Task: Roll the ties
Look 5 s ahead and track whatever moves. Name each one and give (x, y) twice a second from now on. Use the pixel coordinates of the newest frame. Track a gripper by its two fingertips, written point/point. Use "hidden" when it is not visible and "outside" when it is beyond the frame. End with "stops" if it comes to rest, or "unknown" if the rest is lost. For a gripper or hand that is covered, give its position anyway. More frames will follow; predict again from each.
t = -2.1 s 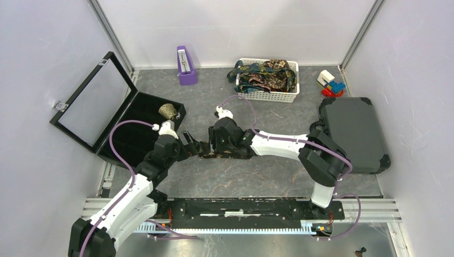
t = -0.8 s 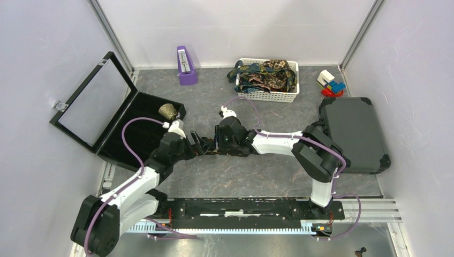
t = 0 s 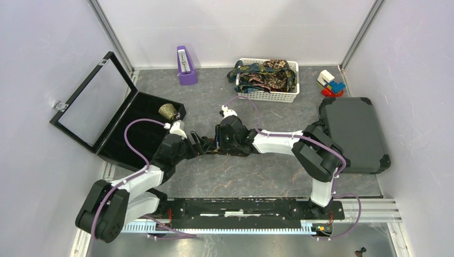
dark floral patterned tie: (224, 147) (224, 147) (224, 147) (224, 147) (224, 147) (225, 147) (224, 149) (221, 152) (218, 154) stops
robot's left gripper: (196, 147)/(209, 144) (199, 144)/(209, 141) (203, 142)/(211, 140) (205, 141)/(211, 140) (205, 142)/(210, 141) (205, 143)/(212, 142) (204, 143)/(212, 143) (201, 145)/(209, 146) (196, 148)/(204, 148) stops
robot's right gripper: (215, 143)/(220, 143) (215, 143)/(220, 143) (215, 143)/(220, 142) (215, 143)/(220, 142) (214, 142)/(221, 141) (218, 145)/(223, 144) (216, 145)/(219, 144) (215, 151)/(216, 150) (210, 156)/(211, 155) (221, 155)/(223, 154) (243, 150)/(245, 150)

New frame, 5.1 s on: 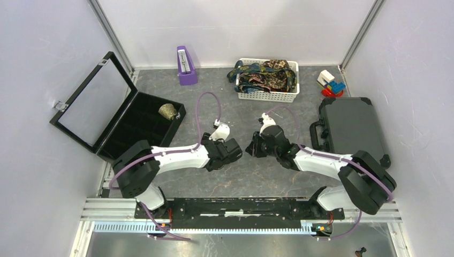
robot's left gripper: (199, 147)/(206, 149) (205, 147)/(212, 150) (204, 147)/(216, 152) (208, 145)/(221, 151) (206, 140)/(225, 145) (187, 148)/(207, 149) (179, 149)/(198, 147) (179, 151)/(198, 149) (182, 155)/(200, 153) (187, 159)/(204, 157) (191, 155)/(207, 152)
robot's right gripper: (247, 149)/(248, 149) (252, 149)/(254, 149) (253, 149)/(255, 149) (254, 149)/(256, 149) (248, 144)/(257, 144) (222, 142)/(232, 139) (207, 147)/(216, 145) (206, 150)/(214, 148) (210, 154)/(217, 152) (215, 153)/(222, 152) (217, 152)/(224, 151)

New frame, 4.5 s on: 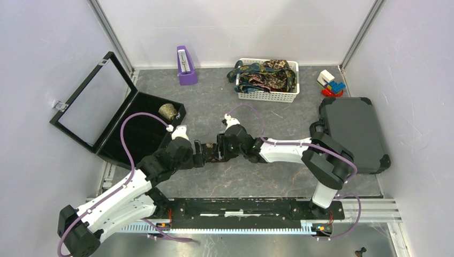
robot's left gripper: (187, 159)/(204, 157) (191, 155)/(207, 152) (195, 152)/(209, 149) (198, 154)/(211, 151) (199, 153)/(212, 150) (199, 153)/(212, 150) (195, 151)/(208, 148) (195, 153)/(208, 150) (199, 153)/(211, 150) (204, 153)/(213, 151) (206, 152)/(212, 150)
robot's right gripper: (215, 153)/(222, 152) (217, 152)/(224, 151) (216, 151)/(223, 149) (216, 149)/(224, 148) (212, 143)/(219, 142) (212, 144)/(219, 143) (213, 144)/(219, 143) (215, 144)/(221, 144) stops

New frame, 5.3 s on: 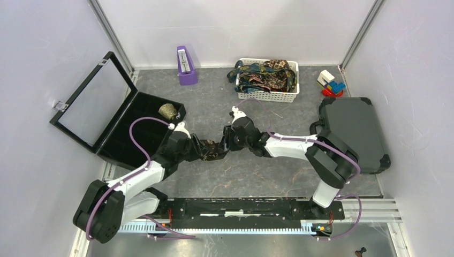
robot's left gripper: (202, 151)/(208, 149) (200, 151)/(208, 150) (200, 150)/(209, 151) (199, 149)/(207, 152) (201, 149)/(212, 154) (204, 147)/(217, 154) (206, 146)/(221, 153) (206, 142)/(224, 149) (184, 137)/(205, 136) (187, 143)/(204, 141) (188, 151)/(203, 149)
robot's right gripper: (220, 145)/(226, 144) (229, 148)/(236, 147) (237, 147)/(244, 147) (244, 149)/(250, 148) (248, 149)/(254, 149) (248, 147)/(255, 147) (248, 146)/(255, 146) (246, 147)/(255, 147) (237, 147)/(251, 147) (225, 155)/(238, 155) (216, 151)/(228, 152)

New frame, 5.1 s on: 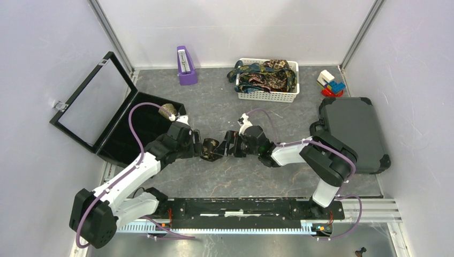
dark floral patterned tie: (211, 150) (211, 150) (211, 150) (210, 149) (209, 148) (210, 148) (211, 148) (211, 146) (212, 144) (215, 139) (218, 134)
robot's left gripper: (188, 152)/(203, 150) (193, 150)/(207, 149) (194, 151)/(207, 150) (192, 149)/(209, 147) (194, 146)/(209, 143) (200, 149)/(213, 146) (205, 152)/(216, 150) (207, 150)/(217, 147) (207, 147)/(217, 144) (209, 142)/(218, 139) (212, 136)/(220, 134)
robot's right gripper: (215, 152)/(227, 152) (212, 150)/(223, 151) (211, 150)/(221, 151) (212, 150)/(219, 151) (213, 150)/(219, 151) (214, 150)/(220, 151) (216, 150)/(221, 151) (216, 149)/(221, 150) (215, 147)/(221, 148) (216, 143)/(222, 145) (218, 138)/(226, 138)

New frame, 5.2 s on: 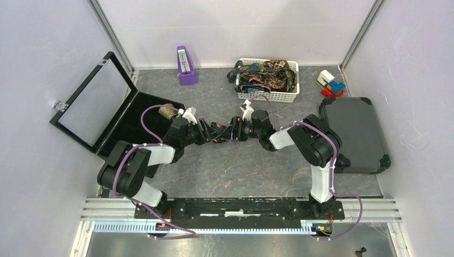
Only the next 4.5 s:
robot's left gripper: (213, 136)/(220, 134) (211, 139)/(222, 134) (208, 141)/(220, 136) (198, 144)/(213, 139) (197, 138)/(212, 133) (197, 137)/(212, 133) (202, 136)/(216, 131) (203, 135)/(217, 131) (204, 130)/(217, 126) (210, 131)/(221, 127)
robot's right gripper: (219, 138)/(227, 137) (221, 137)/(230, 136) (220, 140)/(229, 139) (215, 149)/(222, 148) (218, 146)/(227, 147) (221, 138)/(231, 139) (218, 132)/(227, 133) (221, 133)/(225, 134) (220, 132)/(223, 133) (220, 131)/(222, 132)

